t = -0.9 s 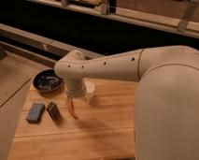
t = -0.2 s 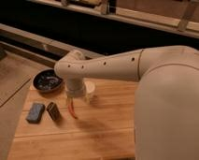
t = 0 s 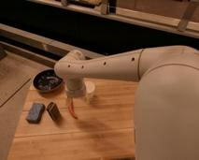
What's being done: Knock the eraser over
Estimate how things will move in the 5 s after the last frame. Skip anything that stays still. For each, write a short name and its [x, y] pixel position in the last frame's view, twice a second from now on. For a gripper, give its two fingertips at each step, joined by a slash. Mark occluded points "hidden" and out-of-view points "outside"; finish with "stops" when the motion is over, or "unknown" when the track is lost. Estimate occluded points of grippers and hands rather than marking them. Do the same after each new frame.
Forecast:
dark brown eraser: [54, 111] [54, 111] [54, 111] [54, 111] [54, 111] [54, 111] [54, 111] [54, 111] [54, 111] [52, 111] [48, 111]
robot's right gripper: [69, 105]/[88, 103] [69, 105]/[88, 103] [69, 105]/[88, 103] [69, 105]/[88, 103] [70, 105]/[88, 103] [77, 105]/[81, 104] [77, 101]/[79, 101] [73, 99]/[74, 98] [63, 101]/[64, 100] [55, 104]/[56, 103] [54, 105]/[56, 105]

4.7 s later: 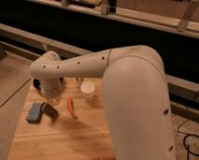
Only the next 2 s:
dark brown eraser: [50, 111] [47, 111] [44, 111] stops
robot's right gripper: [54, 105]/[56, 105] [56, 103]/[57, 103] [52, 104]/[62, 101] [45, 106]/[68, 99] [45, 106]/[68, 98]

